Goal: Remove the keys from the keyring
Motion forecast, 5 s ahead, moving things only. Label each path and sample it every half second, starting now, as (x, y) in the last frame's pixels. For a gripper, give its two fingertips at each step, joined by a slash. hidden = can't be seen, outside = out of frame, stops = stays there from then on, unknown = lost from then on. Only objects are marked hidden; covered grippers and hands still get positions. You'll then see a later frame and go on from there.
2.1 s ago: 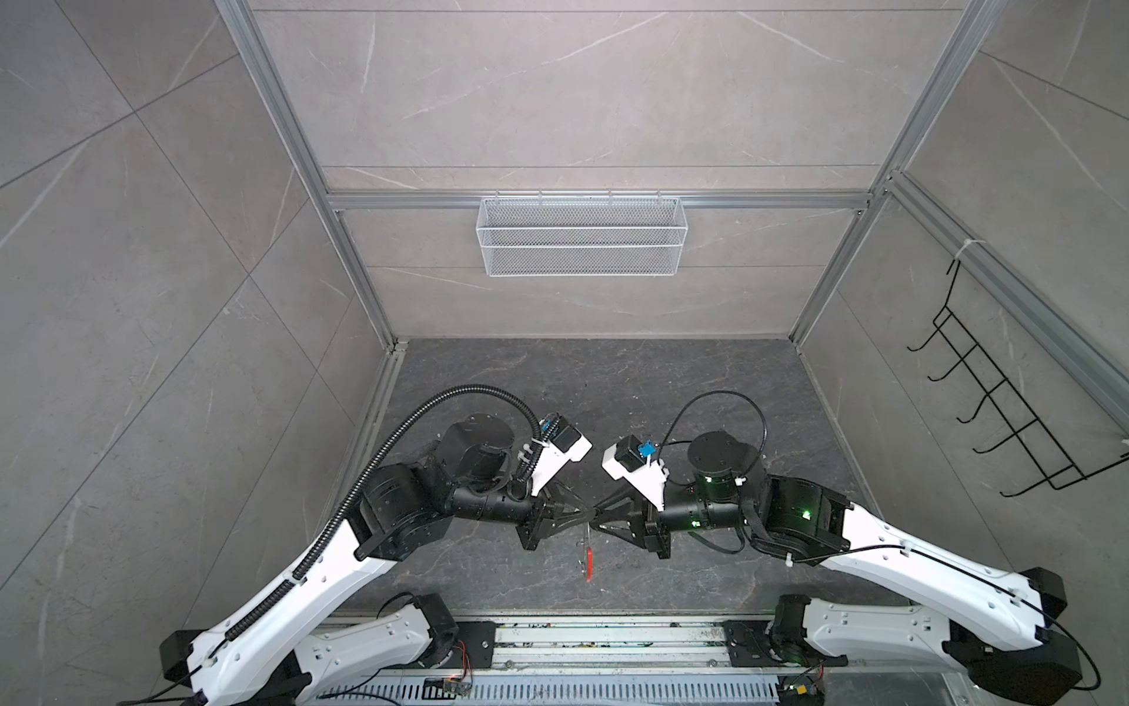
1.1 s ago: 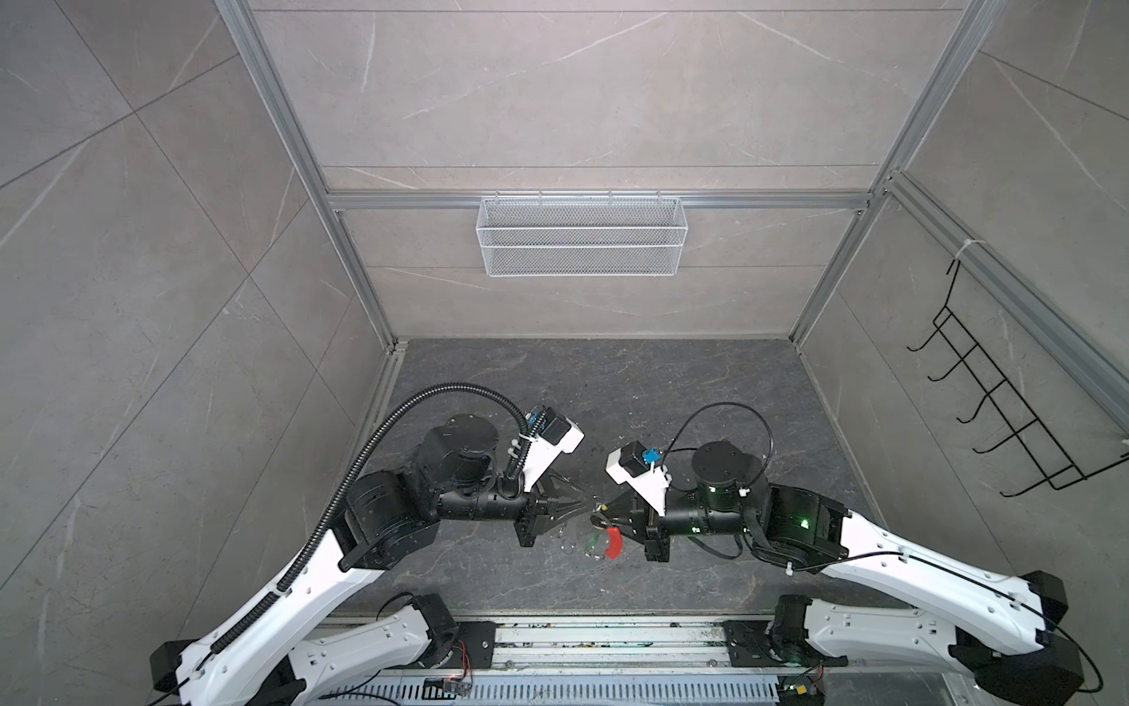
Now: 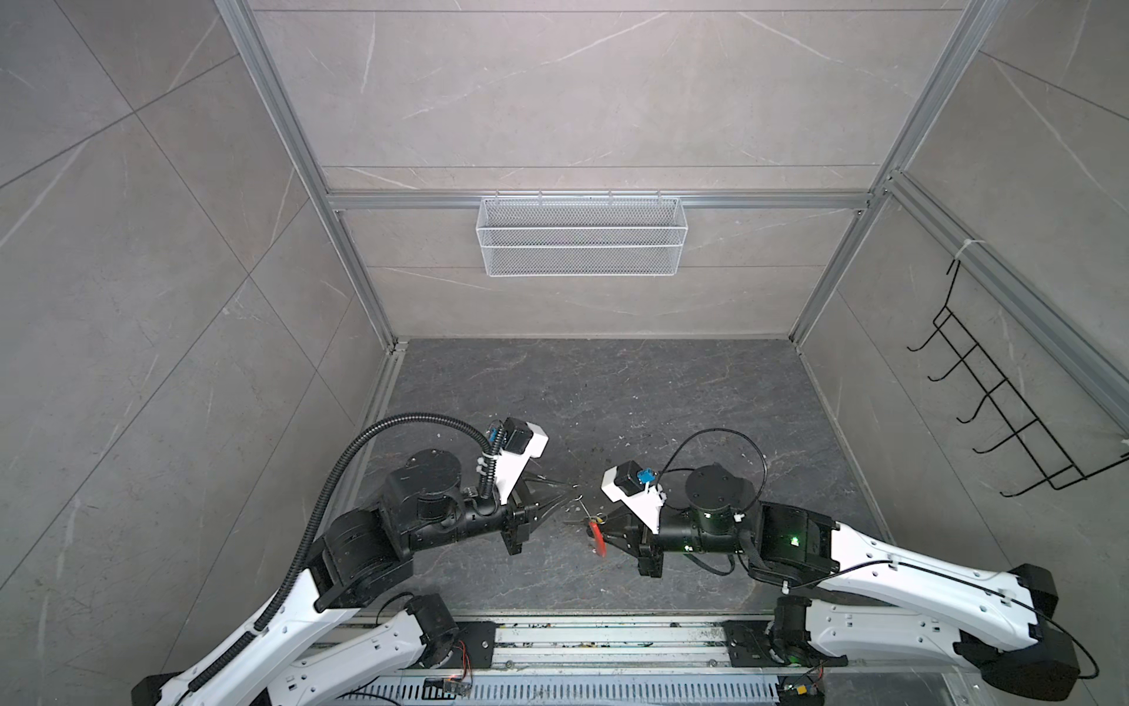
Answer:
large metal keyring with red grip: (591, 526) (575, 515) (557, 517) (570, 509) (584, 502) (577, 496) (572, 494) (579, 488) (588, 480) (609, 442) (604, 442)
key with yellow tag: (600, 519) (619, 496) hidden hidden (654, 524) (654, 524) (654, 524) hidden (654, 524) stops
key with green tag: (589, 531) (576, 533) (547, 537) (564, 527) (587, 516) (573, 514) (566, 516) (578, 513) (592, 514) (598, 488) (597, 490)
left gripper: (579, 491)/(579, 494) (564, 484)/(564, 487) (562, 485)/(562, 488) (565, 481)/(565, 485) (570, 474)/(570, 478) (574, 464)/(574, 467) (574, 460)/(574, 464) (576, 459)/(576, 463) (569, 461)/(575, 468) (548, 469)/(570, 483) (562, 468)/(582, 482)
right gripper: (589, 517)/(589, 524) (620, 504)/(620, 509) (638, 514)/(640, 520) (641, 510)/(646, 522) (643, 484)/(645, 507) (644, 483)/(630, 504) (624, 491)/(612, 514) (598, 488)/(586, 511) (598, 480)/(597, 489) (620, 443)/(620, 452) (612, 444)/(612, 449)

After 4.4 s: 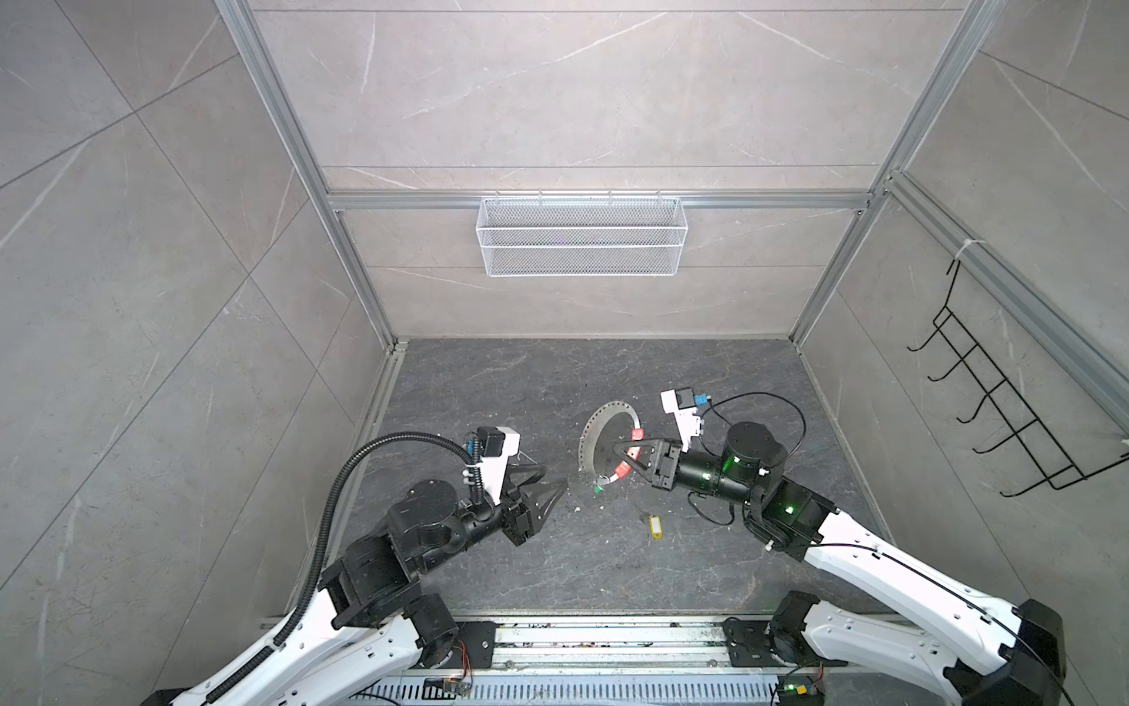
large metal keyring with red grip: (610, 443) (605, 440) (605, 446) (611, 440) (605, 445) (592, 447) (584, 458) (582, 467) (585, 471) (606, 470) (595, 472)
key with green tag: (598, 489) (596, 488) (598, 492) (599, 481) (596, 480) (585, 479) (579, 488) (577, 500) hidden (598, 482) (599, 475)
left gripper: (545, 468)/(568, 482) (558, 470)/(580, 484) (576, 461)/(588, 473) (588, 456)/(592, 463) (589, 454)/(591, 461) (578, 452)/(580, 458) (572, 463)/(572, 467) (567, 469)/(567, 473) (568, 473)/(568, 476) (555, 460)/(549, 472) (551, 464)/(544, 483)
right gripper: (623, 443)/(623, 454) (612, 442)/(612, 448) (613, 450)/(613, 456) (620, 459)/(618, 466) (633, 473)/(626, 483) (642, 479)/(632, 493) (609, 490)/(597, 507) (585, 499)/(585, 507) (587, 493)/(589, 500) (605, 485)/(607, 492) (606, 474)/(606, 481)

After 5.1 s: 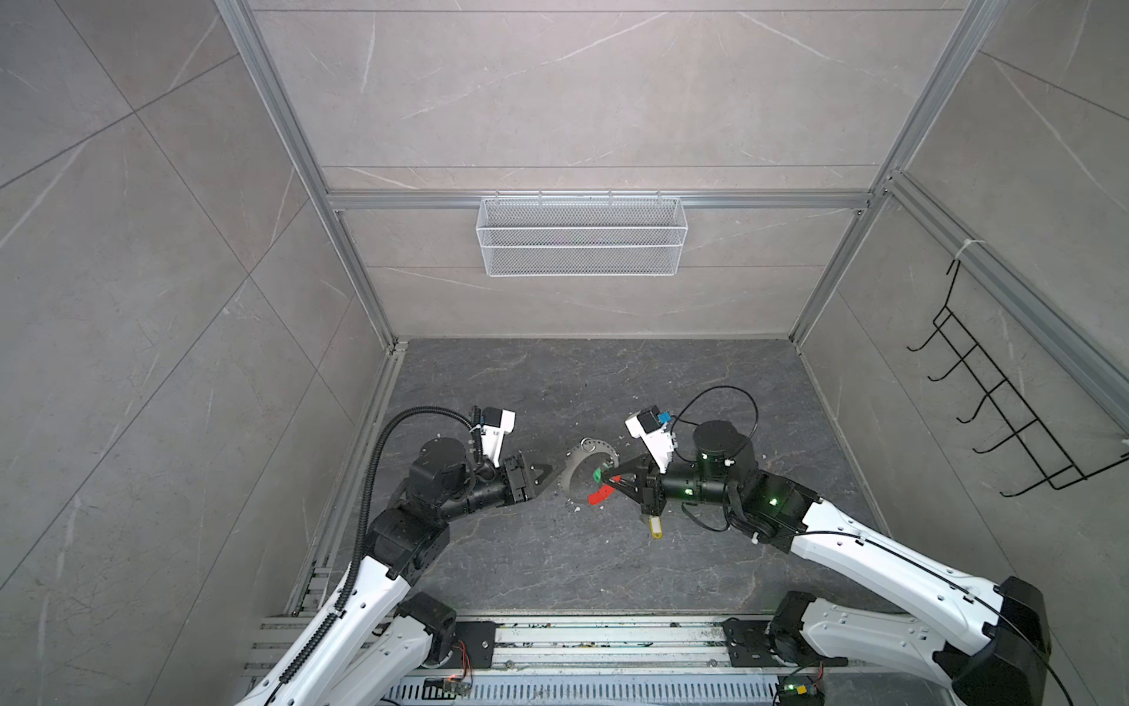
large metal keyring with red grip: (591, 473) (598, 455) (593, 441) (589, 442) (587, 443) (589, 449) (591, 459) stops
key with green tag: (600, 473) (609, 434) (609, 415) (609, 420) (611, 441) (617, 470) (622, 472) stops
left gripper: (550, 466)/(543, 485) (543, 461)/(550, 473) (554, 450)/(561, 459) stops
right gripper: (605, 471)/(605, 478) (612, 461)/(612, 466) (609, 447)/(609, 452) (613, 455)/(611, 464) (630, 466)/(624, 477) (650, 467)/(640, 480) (646, 458)/(634, 472) (637, 456)/(629, 468) (632, 456)/(629, 464) stops

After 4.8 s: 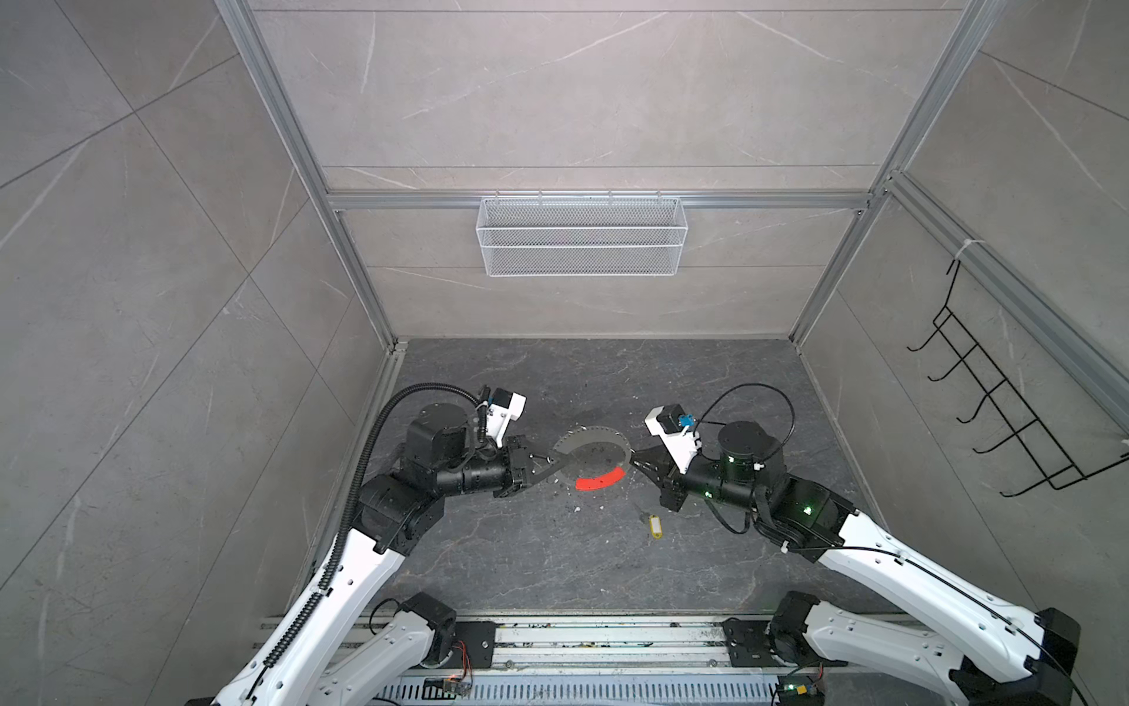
large metal keyring with red grip: (591, 459) (587, 469) (584, 490) (602, 506) (630, 520) (617, 539) (612, 515) (614, 526) (626, 533) (620, 533) (614, 533)
key with green tag: (624, 471) (623, 482) (620, 495) (619, 503) (622, 507) (621, 517) (612, 510) (616, 510) (616, 514) (608, 515) (601, 516)
left gripper: (564, 459)/(564, 462) (559, 461)/(559, 464) (553, 461)/(553, 469) (557, 460)/(557, 472) (592, 478)/(595, 489) (609, 489)/(611, 498) (614, 491)/(614, 494) (616, 489)/(616, 494) (616, 489)/(616, 494) (608, 489)/(608, 494) (601, 489)/(601, 493)
right gripper: (632, 459)/(630, 464) (626, 468)/(626, 471) (622, 476)/(622, 480) (618, 483)/(618, 488) (616, 489)/(616, 493) (616, 495)/(616, 499) (617, 496)/(617, 503) (619, 494)/(619, 503) (619, 491)/(617, 503) stops

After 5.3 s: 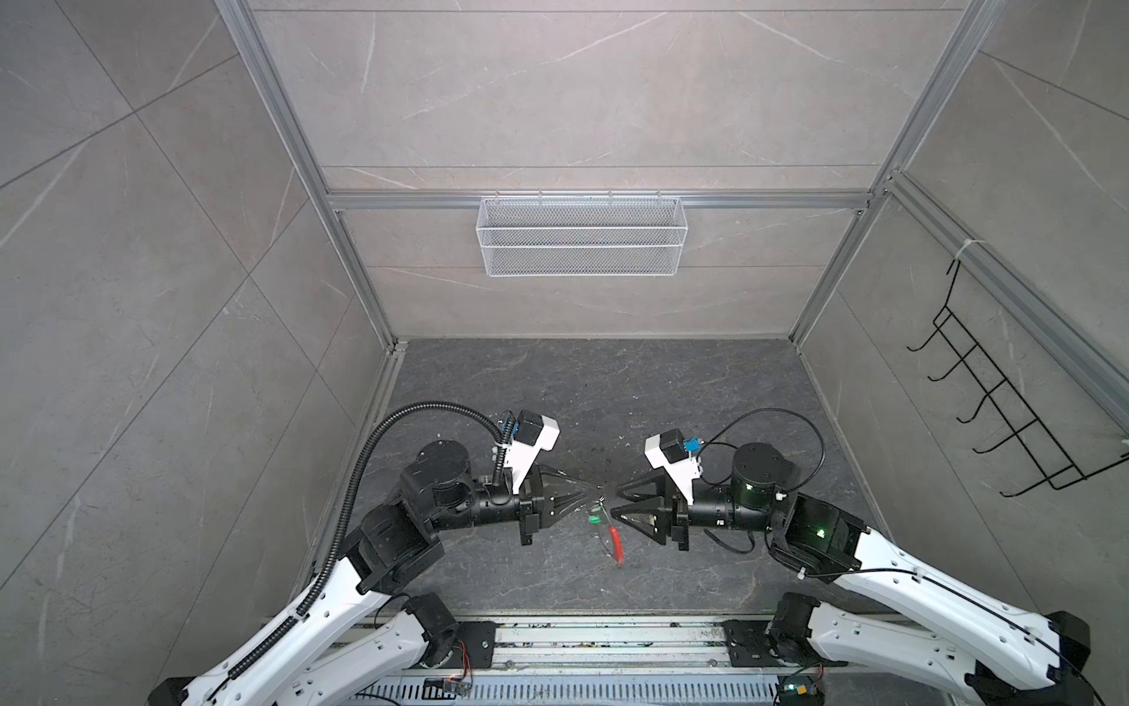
large metal keyring with red grip: (610, 533) (601, 533) (606, 530) (601, 528) (599, 537) (594, 540) stops
right gripper: (617, 491)/(610, 512) (599, 504)/(598, 530) (592, 508)/(594, 523) (600, 512)/(600, 519) (609, 511)/(609, 518) (606, 511)/(606, 516) (591, 522)/(591, 527) (587, 525)/(586, 537) (603, 518)/(597, 545) (601, 492)/(594, 519) (593, 491)/(589, 517)

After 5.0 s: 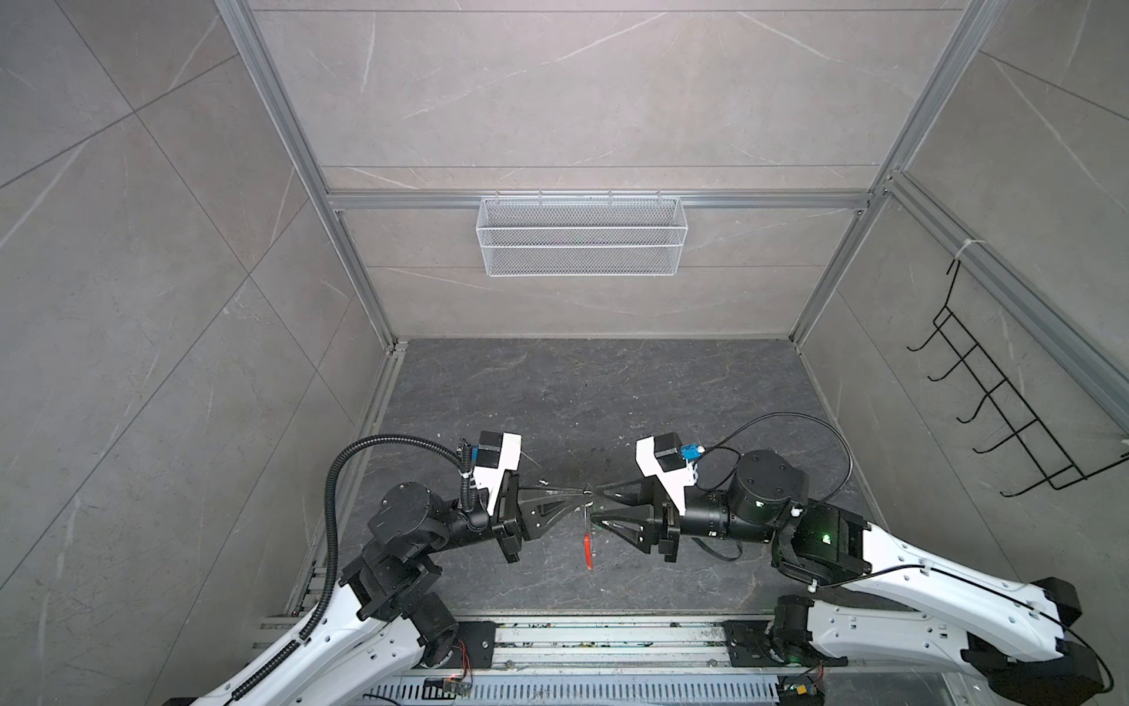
large metal keyring with red grip: (587, 537) (581, 540) (578, 540) (601, 545) (598, 543) (604, 549) (610, 550) (609, 548) (597, 547) (590, 535) (584, 535)
key with green tag: (589, 515) (590, 517) (597, 521) (612, 528) (614, 533) (613, 536) (612, 535) (612, 533) (608, 525) (591, 515) (582, 512)
left gripper: (589, 492)/(589, 496) (589, 493)/(589, 498) (586, 491)/(587, 502) (585, 495)/(589, 512) (596, 504)/(599, 518) (604, 508)/(604, 518) (605, 508)/(605, 517) (605, 508)/(605, 516) (597, 501)/(597, 507) (588, 493)/(588, 499) (584, 491)/(584, 496)
right gripper: (593, 491)/(589, 517) (589, 502)/(589, 513) (593, 506)/(593, 511) (607, 510)/(607, 515) (610, 516)/(610, 521) (610, 520)/(610, 525) (609, 517)/(609, 522) (609, 516)/(609, 521) (606, 503)/(604, 514) (598, 494)/(595, 515) (587, 498)/(587, 519)

